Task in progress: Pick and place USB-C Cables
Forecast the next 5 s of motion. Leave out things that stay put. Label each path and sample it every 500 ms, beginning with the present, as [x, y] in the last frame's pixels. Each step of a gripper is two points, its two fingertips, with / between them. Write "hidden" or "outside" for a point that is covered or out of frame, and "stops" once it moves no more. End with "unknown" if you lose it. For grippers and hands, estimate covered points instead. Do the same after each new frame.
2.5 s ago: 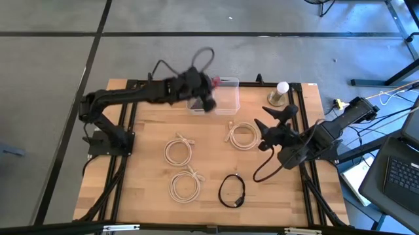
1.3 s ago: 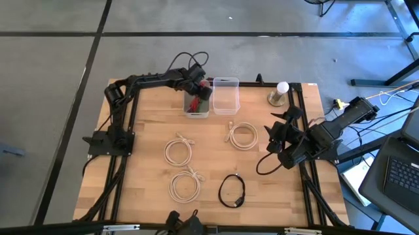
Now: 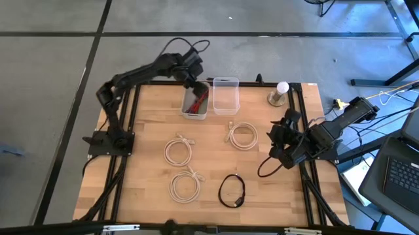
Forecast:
coiled white cable: [243, 136] [243, 136] [243, 136] [243, 136] [243, 136] [244, 121] [239, 108] [235, 95] [230, 82] [224, 86] [217, 91]
robot's left gripper: [197, 88]/[203, 92] [189, 107]/[193, 115] [192, 120]/[195, 131] [192, 121]/[195, 131] [193, 121]/[196, 131] [193, 121]/[196, 131] [193, 120]/[196, 130] [194, 119]/[196, 130] [195, 113]/[199, 123] stops
robot's right gripper: [268, 132]/[272, 122] [253, 159]/[253, 148] [245, 151]/[246, 142] [244, 153]/[245, 145] [242, 151]/[242, 145] [239, 133]/[240, 132] [223, 113]/[223, 111] [214, 98]/[214, 96] [225, 94]/[226, 93] [212, 98]/[213, 97] [211, 99]/[211, 99]

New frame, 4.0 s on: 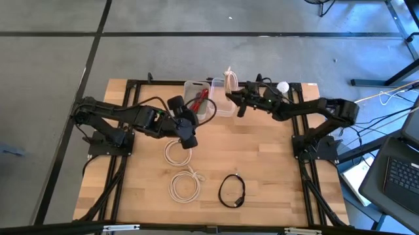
coiled white cable: [230, 82] [224, 86] [217, 91] [217, 94] [220, 97] stops
coiled white cable: [178, 151] [178, 151] [178, 151] [178, 151] [178, 151] [178, 151] [178, 151] [178, 151] [178, 151] [180, 151] [191, 153]
robot's left gripper: [195, 113]/[199, 123] [197, 114]/[200, 124] [197, 114]/[200, 124] [197, 114]/[200, 124] [197, 115]/[200, 125] [192, 127]/[195, 137] [180, 140]/[183, 149] [177, 147]/[179, 155] [173, 137]/[176, 144] [168, 142]/[172, 148] [173, 143]/[174, 144]
robot's right gripper: [225, 94]/[226, 93] [212, 98]/[213, 97] [211, 99]/[211, 99] [211, 100]/[212, 96] [214, 99]/[213, 94] [235, 135]/[228, 131] [246, 173]/[239, 173] [236, 177]/[232, 176] [232, 169]/[229, 167] stops

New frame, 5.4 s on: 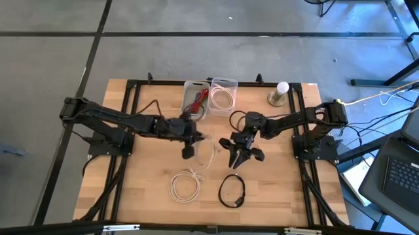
coiled white cable: [204, 151] [198, 134] [210, 119] [224, 113] [231, 110] [236, 105] [241, 101] [232, 84] [219, 91] [220, 94] [222, 94]
robot's left gripper: [203, 137]/[203, 138] [196, 119]/[196, 120] [207, 103]/[208, 105] [224, 101]/[224, 103] [232, 100]/[232, 102] [231, 99]/[231, 104] [217, 84]/[219, 97] [212, 87]/[214, 99] [211, 91]/[212, 103] stops
robot's right gripper: [233, 168]/[229, 166] [226, 133]/[224, 129] [225, 137]/[223, 131] [224, 133]/[222, 126] [225, 137]/[222, 130] [222, 130]/[222, 128] [232, 118]/[232, 116] [224, 98]/[224, 97] [215, 100]/[215, 99] [216, 102]/[217, 100] [218, 98]/[219, 93]

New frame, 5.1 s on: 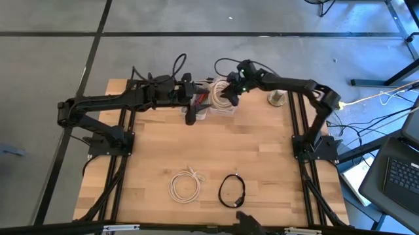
coiled white cable: [185, 186] [185, 186] [185, 186] [185, 186] [185, 186] [187, 186] [198, 180] [213, 158] [221, 128] [220, 119] [220, 116]
robot's left gripper: [210, 92]/[212, 104] [190, 125]/[191, 135] [184, 153]/[186, 162] [179, 165]/[182, 174] [179, 170]/[182, 180] [179, 169]/[181, 175] [195, 169]/[195, 170] [211, 145]/[211, 146] [220, 114]/[220, 115] [219, 102]/[219, 104] [219, 101]/[219, 102]
robot's right gripper: [220, 96]/[222, 92] [251, 134]/[250, 131] [257, 149]/[255, 145] [262, 160]/[257, 155] [261, 160]/[256, 155] [261, 160]/[256, 155] [261, 160]/[256, 155] [257, 156]/[253, 150] [255, 153]/[251, 147] [247, 137]/[245, 131] [234, 139]/[232, 133]

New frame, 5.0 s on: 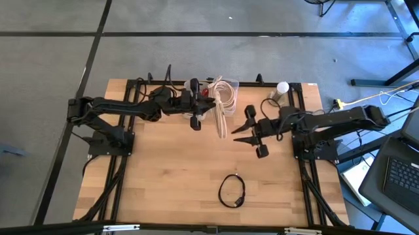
coiled white cable: [223, 94] [223, 94] [223, 94] [223, 94] [223, 94] [223, 94] [223, 94] [223, 94] [223, 94] [229, 94] [234, 93]
coiled white cable: [220, 116] [220, 117] [219, 117] [234, 108] [236, 93] [226, 87] [221, 89] [222, 88] [223, 88] [227, 89] [232, 90]
clear plastic bin: [224, 97] [224, 97] [224, 97] [224, 97] [224, 97] [224, 97] [224, 97] [225, 97] [225, 97] [230, 96] [234, 96]
robot's right gripper: [234, 139]/[232, 133] [223, 141]/[220, 132] [209, 138]/[208, 134] [227, 124]/[227, 124] [233, 107]/[233, 107] [218, 97]/[219, 97] [216, 100]/[217, 100] [216, 101]/[217, 99] [218, 99]/[221, 94] [224, 98]/[228, 93] [226, 100]/[231, 95]

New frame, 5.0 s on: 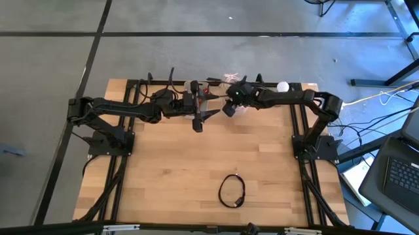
coiled black cable: [232, 191] [232, 191] [232, 191] [232, 191] [232, 191] [232, 191] [232, 191] [237, 187] [243, 159] [247, 126] [244, 101]
robot's left gripper: [219, 97]/[220, 110] [219, 97]/[220, 110] [219, 98]/[220, 110] [220, 102]/[221, 113] [220, 102]/[221, 113] [220, 102]/[221, 113] [220, 102]/[221, 113] [220, 103]/[221, 114] [220, 104]/[220, 115] stops
robot's right gripper: [226, 100]/[231, 95] [227, 104]/[231, 98] [232, 101]/[236, 95] [247, 143]/[248, 136] [246, 175]/[246, 167] [241, 183]/[240, 174] [236, 181]/[236, 173] [234, 175]/[234, 175] [246, 156]/[246, 155] [255, 111]/[256, 111] [249, 87]/[249, 87]

